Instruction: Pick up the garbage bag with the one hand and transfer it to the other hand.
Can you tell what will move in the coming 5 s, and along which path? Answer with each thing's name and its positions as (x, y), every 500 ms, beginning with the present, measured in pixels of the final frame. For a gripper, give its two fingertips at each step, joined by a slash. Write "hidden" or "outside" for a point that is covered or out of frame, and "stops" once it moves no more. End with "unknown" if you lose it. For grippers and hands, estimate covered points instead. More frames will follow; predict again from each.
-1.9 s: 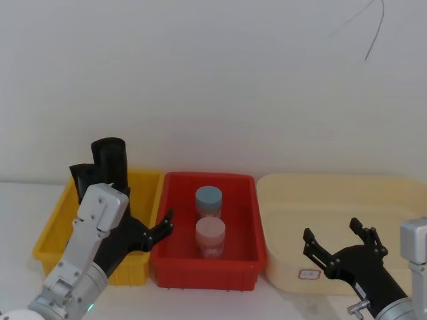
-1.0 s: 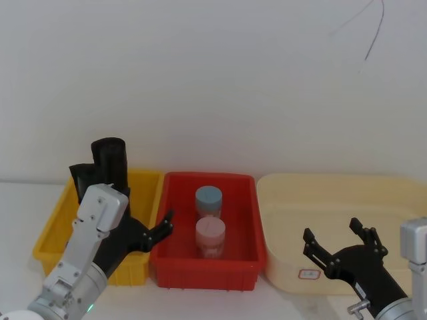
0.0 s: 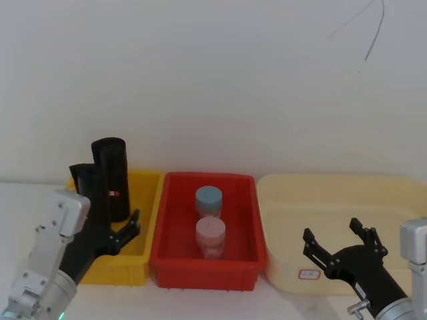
black garbage bag roll: (94, 207) (94, 207) (94, 207) (94, 207) (94, 207) (108, 187) (121, 167) (163, 153) (223, 156) (286, 162) (339, 163)
left gripper: (91, 194)/(137, 212) (79, 193)/(125, 211) (75, 193)/(121, 207) (77, 182)/(120, 198) (81, 177)/(114, 187) (95, 158)/(126, 167) (109, 140)/(138, 146) (151, 127)/(180, 133) (213, 129)/(242, 138) (278, 133)/(309, 146) (333, 134)/(365, 150)

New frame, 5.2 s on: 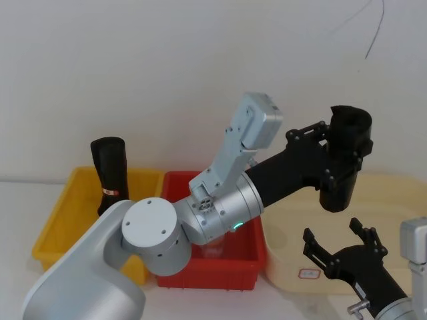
black garbage bag roll: (344, 158) (338, 150) (336, 148) (333, 148) (333, 148) (336, 148) (334, 148) (334, 147) (340, 145) (346, 145) (376, 171)
left gripper: (338, 129)/(370, 145) (332, 120)/(363, 134) (329, 119)/(360, 132) (328, 118)/(360, 131) (328, 118)/(360, 131) (329, 118)/(360, 132) (328, 118)/(360, 131) (328, 117)/(360, 131) (329, 107)/(369, 138) stops
right gripper: (308, 231)/(354, 221) (308, 231)/(354, 221) (310, 208)/(359, 198) (292, 189)/(343, 180) (299, 183)/(342, 177) (319, 185)/(350, 180) (318, 185)/(348, 181) (314, 184)/(344, 179) (313, 183)/(342, 178) (318, 184)/(347, 179) (331, 190)/(365, 190)

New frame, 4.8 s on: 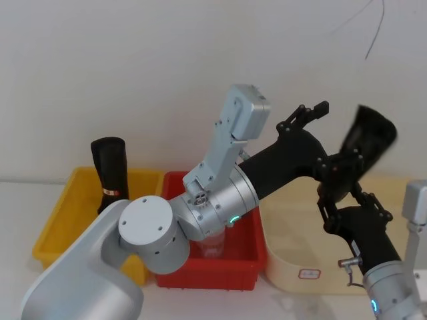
black garbage bag roll: (359, 153) (402, 197) hidden hidden hidden (420, 247) stops
left gripper: (326, 105)/(370, 140) (326, 105)/(370, 140) (326, 105)/(370, 140) (326, 105)/(370, 140) (325, 105)/(368, 139) (309, 101)/(353, 135) (260, 96)/(305, 127) (202, 91)/(249, 120) (174, 87)/(223, 114) (145, 83)/(196, 109) (143, 82)/(194, 108)
right gripper: (322, 187)/(353, 184) (344, 195)/(382, 198) (347, 205)/(394, 210) (333, 204)/(382, 204) (296, 212)/(342, 205) (255, 220)/(299, 207) (221, 223)/(263, 207) (209, 222)/(249, 207) (202, 228)/(242, 211) (195, 234)/(234, 216) (196, 235)/(234, 217)

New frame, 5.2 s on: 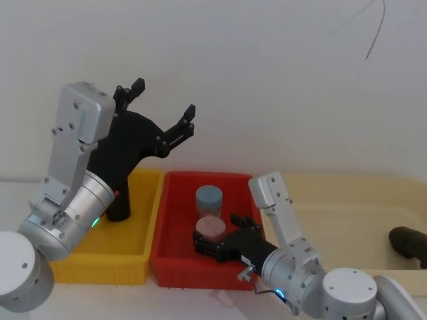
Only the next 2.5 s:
small jar with pink lid: (211, 237) (220, 224) (229, 210) (246, 195) (293, 182) (321, 203)
right gripper: (196, 235)/(234, 218) (205, 221)/(241, 207) (214, 206)/(249, 195) (232, 189)/(265, 181) (278, 173)/(312, 168) (306, 193)/(340, 191)

